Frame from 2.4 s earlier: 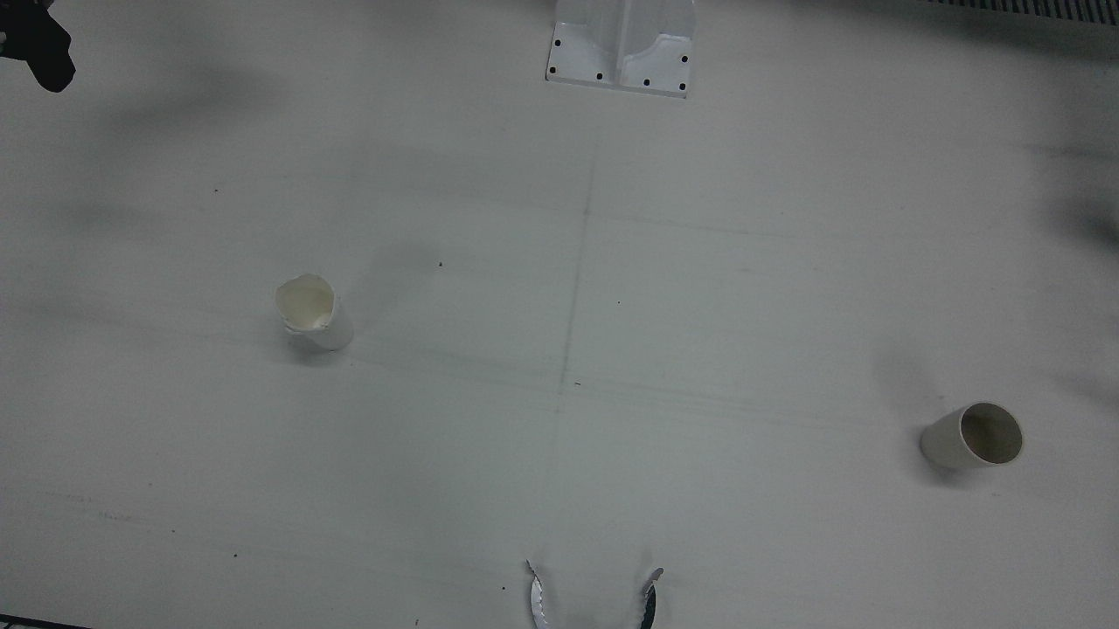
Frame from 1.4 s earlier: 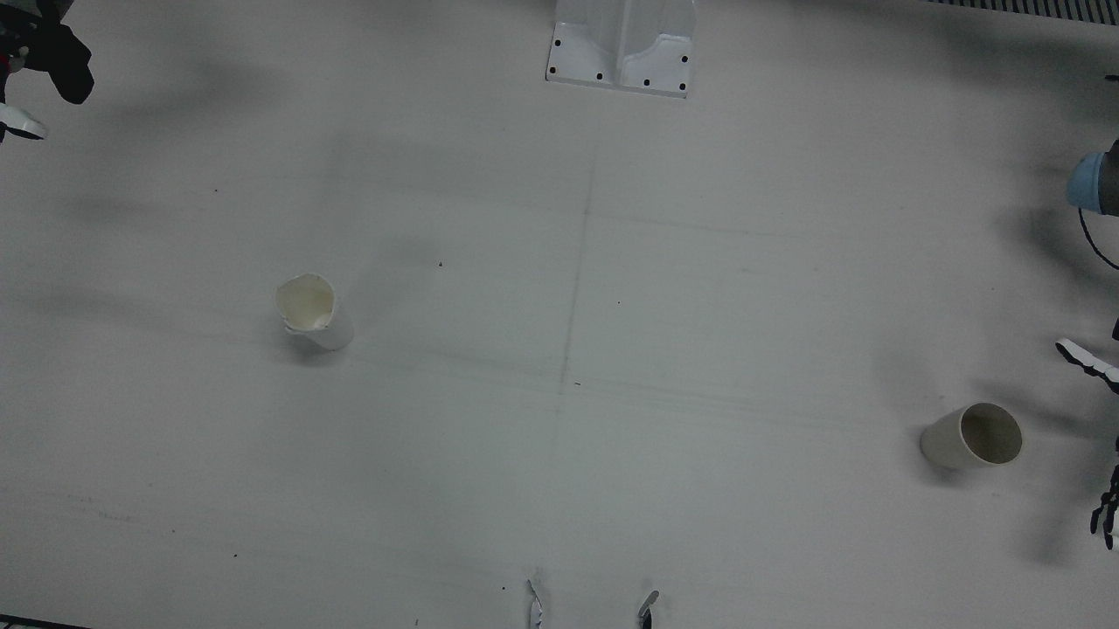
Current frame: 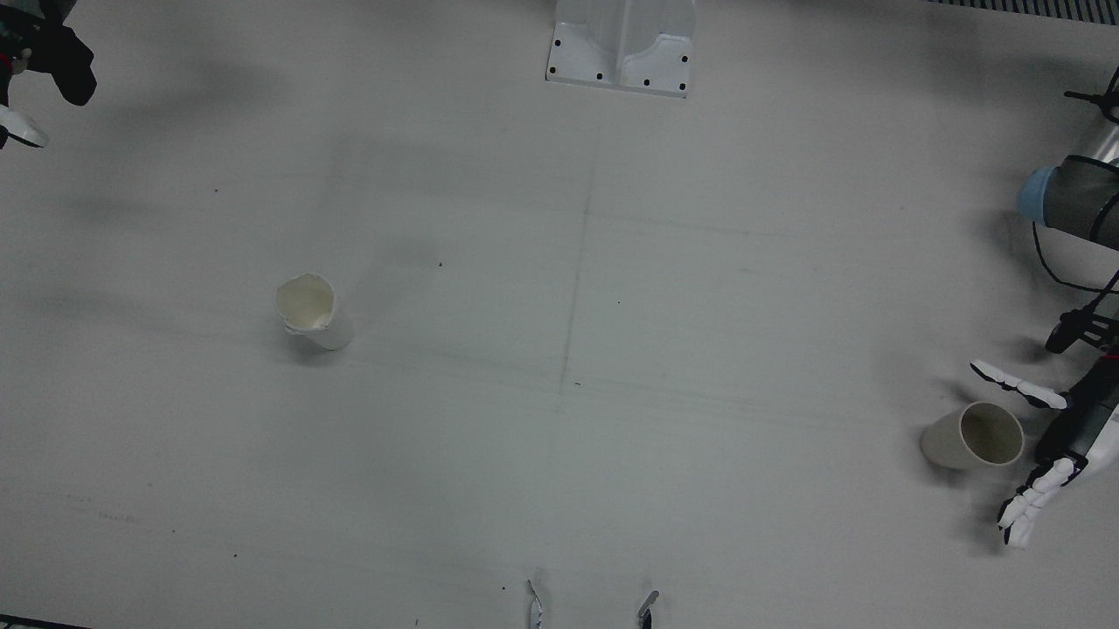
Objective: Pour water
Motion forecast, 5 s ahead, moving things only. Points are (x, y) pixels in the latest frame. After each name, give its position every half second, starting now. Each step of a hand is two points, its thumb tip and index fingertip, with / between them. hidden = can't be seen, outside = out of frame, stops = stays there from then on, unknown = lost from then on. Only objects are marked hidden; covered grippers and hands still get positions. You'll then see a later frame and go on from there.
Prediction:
gray-beige cup: (972, 437) (972, 437) (972, 437) (974, 435) (975, 432) (976, 427) (976, 419) stops
left robot hand: (45, 143)/(0, 245) (49, 142)/(0, 245) (52, 142)/(0, 245) (55, 144)/(0, 248) (58, 147)/(0, 252) (108, 181)/(32, 291) (183, 230)/(80, 348) (258, 279)/(129, 406) (320, 274)/(210, 397) (334, 275)/(235, 397) (348, 275)/(260, 397)
right robot hand: (970, 363)/(1002, 524) (953, 380)/(981, 522) (936, 396)/(961, 521) (935, 392)/(953, 492) (934, 388)/(947, 461) (932, 380)/(943, 446) (931, 371)/(942, 439) (929, 362)/(941, 432) stops

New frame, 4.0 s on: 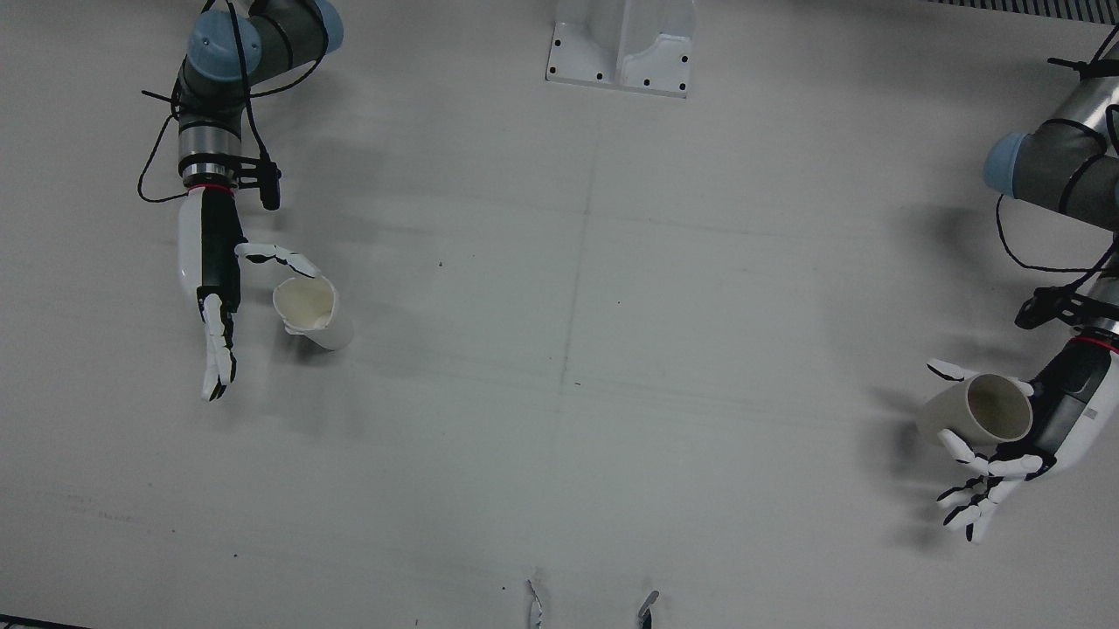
white paper cup: (313, 313) (316, 311) (319, 309) (322, 307) (325, 306) (321, 308) (312, 307) (295, 300) (256, 285) (264, 272) (306, 241)
gray-beige cup: (976, 411) (976, 411) (976, 411) (976, 411) (976, 411) (976, 411) (976, 411) (963, 408) (858, 379) (684, 302) (573, 248)
left robot hand: (320, 274)/(210, 397) (334, 275)/(235, 397) (348, 275)/(260, 397) (362, 276)/(285, 397) (367, 274)/(294, 395) (358, 288)/(308, 388) (345, 297)/(317, 377) (326, 298)/(314, 362) (294, 289)/(275, 351) (305, 278)/(286, 334) (342, 244)/(335, 298)
right robot hand: (928, 362)/(941, 432) (928, 362)/(941, 432) (928, 362)/(941, 432) (928, 362)/(941, 432) (928, 362)/(941, 432) (928, 362)/(941, 432) (928, 362)/(940, 431) (916, 360)/(926, 427) (823, 335)/(819, 395) (675, 281)/(645, 312) (578, 240)/(533, 255)

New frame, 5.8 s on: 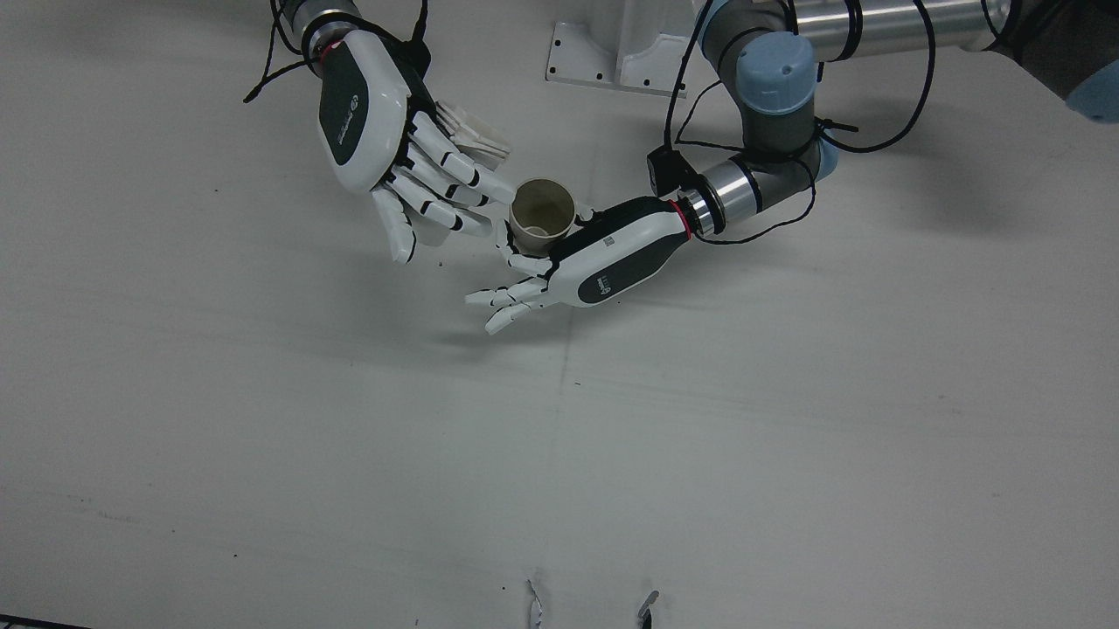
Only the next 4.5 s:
white paper cup: (458, 145) (486, 171) (437, 153) (342, 110) (263, 101) (213, 155) (164, 209) (148, 229) (138, 243) (131, 252)
gray-beige cup: (542, 217) (542, 217) (558, 223) (583, 233) (659, 260) (831, 320) (1004, 379) (1041, 402) (1051, 416) (1058, 426)
left robot hand: (469, 133)/(516, 196) (497, 158)/(540, 221) (457, 151)/(477, 212) (377, 124)/(362, 183) (306, 123)/(268, 182) (250, 170)/(215, 233) (195, 217)/(161, 285) (177, 235)/(141, 304) (166, 246)/(128, 316) (159, 253)/(119, 325)
right robot hand: (547, 206)/(502, 224) (547, 206)/(503, 224) (564, 211)/(519, 230) (590, 217)/(543, 241) (657, 238)/(620, 271) (802, 284)/(794, 338) (947, 331)/(969, 404) (981, 353)/(1008, 427) (993, 371)/(1019, 440) (1000, 383)/(1026, 449)

